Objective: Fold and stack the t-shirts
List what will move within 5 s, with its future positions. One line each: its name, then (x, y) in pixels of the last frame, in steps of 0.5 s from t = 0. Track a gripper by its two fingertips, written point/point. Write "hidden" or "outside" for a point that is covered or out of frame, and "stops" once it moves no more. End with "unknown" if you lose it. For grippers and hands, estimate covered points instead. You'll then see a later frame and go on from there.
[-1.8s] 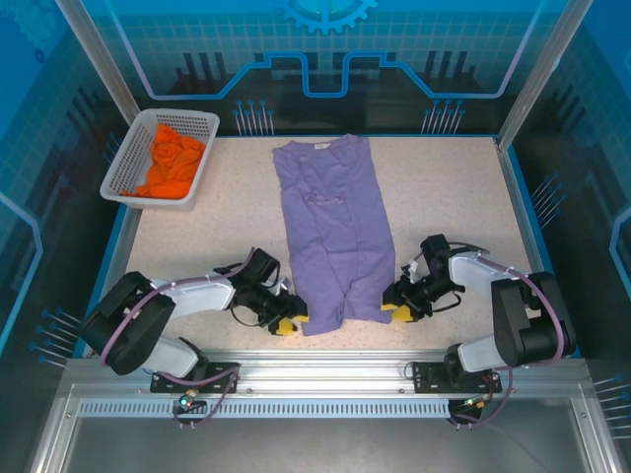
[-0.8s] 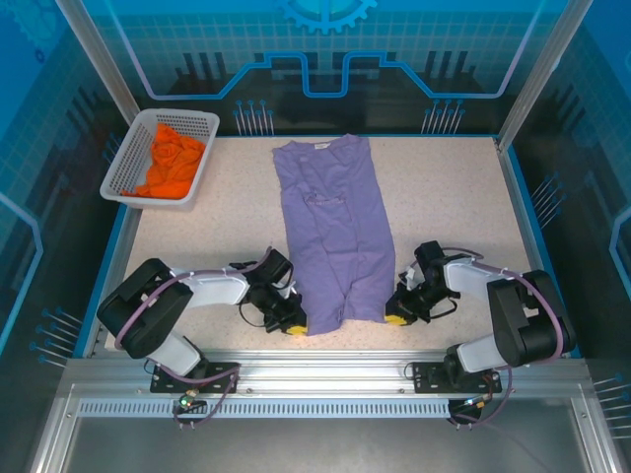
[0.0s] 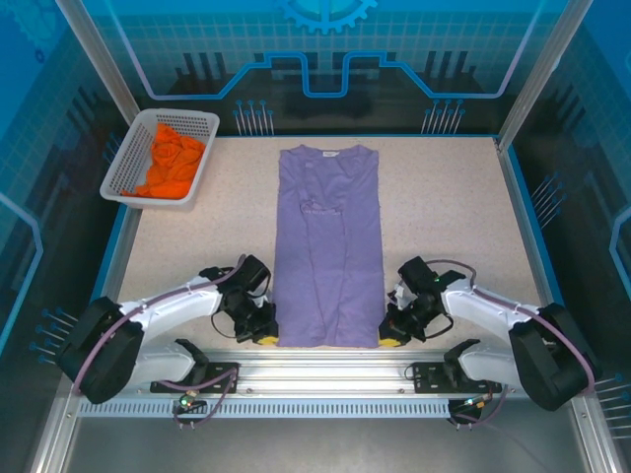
purple t-shirt: (328, 248) (328, 239) (329, 222) (329, 211) (328, 209) (328, 208) (327, 208) (324, 213) (320, 230) (322, 243) (322, 243)
robot's left gripper: (275, 341)/(275, 341) (273, 312)/(274, 312) (279, 255)/(279, 255) (286, 215)/(287, 215) (281, 215)/(281, 214) (271, 207)/(284, 195) (295, 211)/(298, 208) (296, 263)/(300, 261) (277, 296)/(283, 292) (275, 263)/(283, 258) (318, 257)/(326, 252)
robot's right gripper: (380, 342)/(380, 342) (376, 320)/(377, 321) (379, 258)/(379, 258) (372, 216)/(372, 216) (370, 216)/(370, 216) (371, 206)/(383, 221) (357, 228)/(362, 232) (352, 263)/(356, 266) (350, 289)/(355, 292) (355, 278)/(364, 283) (350, 245)/(353, 247)

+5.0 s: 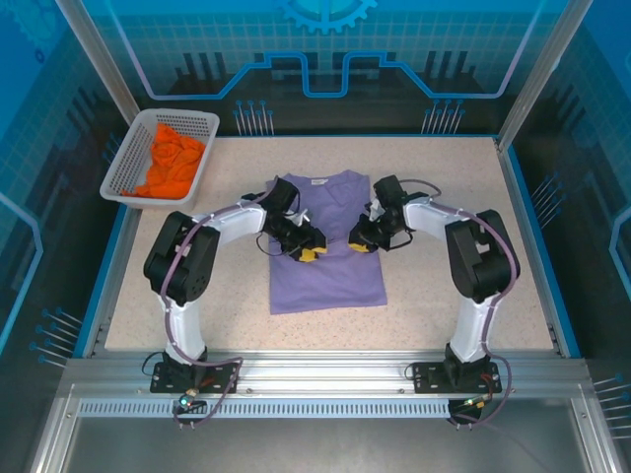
purple t-shirt: (322, 243) (328, 242) (334, 241) (338, 240) (338, 240) (338, 240) (338, 240) (338, 240) (333, 250) (330, 256) (331, 244)
robot's left gripper: (317, 258)/(326, 252) (300, 245)/(310, 238) (288, 239)/(300, 232) (285, 226)/(303, 214) (276, 313)/(293, 300) (284, 314)/(295, 304) (289, 315)/(298, 308) (291, 309)/(292, 308) (282, 313)/(283, 313) (275, 317)/(275, 317) (283, 250)/(283, 249)
robot's right gripper: (350, 245)/(353, 247) (358, 245)/(362, 247) (368, 238)/(374, 244) (383, 226)/(391, 236) (395, 285)/(409, 298) (390, 295)/(402, 304) (393, 294)/(401, 300) (396, 297)/(398, 298) (389, 308)/(389, 309) (382, 321)/(382, 321) (384, 264)/(384, 265)

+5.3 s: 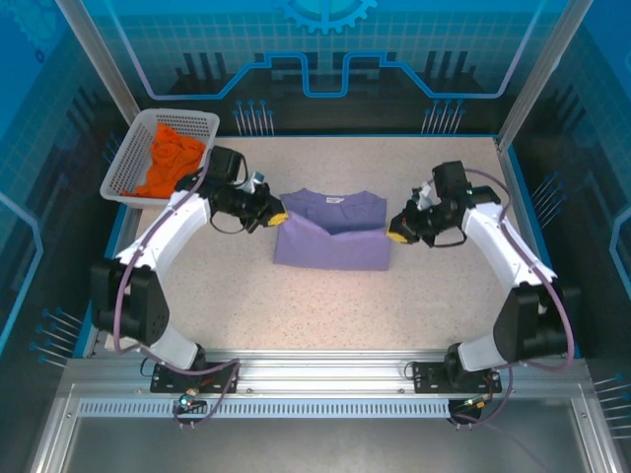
purple t-shirt: (332, 234) (331, 220) (323, 202) (307, 194) (308, 200) (313, 218) (320, 245) (323, 255) (323, 255) (323, 254) (322, 247)
robot's left gripper: (286, 217)/(286, 216) (290, 180)/(290, 180) (278, 175)/(278, 175) (254, 173)/(263, 158) (296, 196)/(304, 188) (283, 256)/(292, 250) (262, 247)/(278, 235) (272, 222)/(288, 214) (277, 220)/(288, 215) (286, 218)/(287, 218) (275, 209)/(276, 209)
robot's right gripper: (388, 234)/(388, 234) (380, 196)/(380, 196) (378, 170)/(384, 181) (372, 176)/(380, 189) (331, 195)/(335, 200) (342, 254)/(346, 258) (351, 258)/(364, 267) (369, 217)/(384, 226) (372, 223)/(380, 227) (372, 226)/(372, 226) (366, 207)/(366, 207)

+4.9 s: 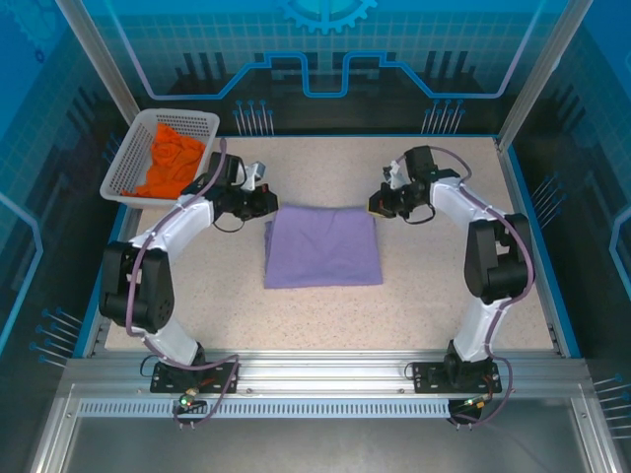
purple t-shirt: (322, 247) (320, 247) (320, 247) (319, 247) (316, 246) (314, 245) (371, 213) (407, 196) (435, 187) (446, 177) (452, 175)
robot's left gripper: (278, 207)/(279, 207) (258, 225)/(259, 225) (247, 208)/(261, 201) (293, 239)/(300, 235) (270, 232)/(289, 215) (241, 219)/(269, 201) (218, 258)/(250, 240) (213, 266)/(245, 248) (213, 265)/(246, 246) (214, 264)/(247, 245) (206, 236)/(240, 217)
robot's right gripper: (367, 211)/(367, 211) (359, 208)/(363, 211) (367, 196)/(376, 204) (337, 221)/(342, 225) (347, 214)/(361, 225) (288, 248)/(315, 248) (341, 222)/(372, 224) (372, 198)/(401, 205) (409, 186)/(438, 194) (424, 170)/(452, 181) (416, 145)/(445, 159)

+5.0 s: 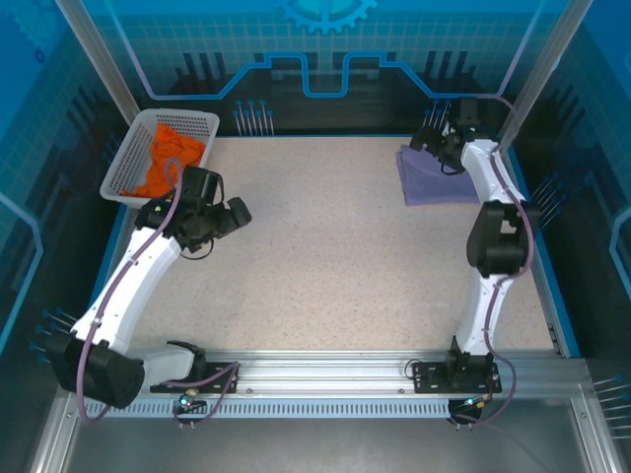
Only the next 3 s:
robot's left gripper: (207, 236)/(241, 217) (154, 260)/(188, 242) (173, 247)/(205, 235) (186, 224)/(218, 216) (200, 235)/(232, 232) (203, 218)/(235, 216) (203, 218)/(235, 216)
robot's right gripper: (417, 146)/(445, 160) (405, 213)/(438, 215) (415, 232)/(449, 231) (416, 218)/(449, 217) (407, 227)/(441, 222) (409, 217)/(443, 213) (409, 219)/(442, 214)

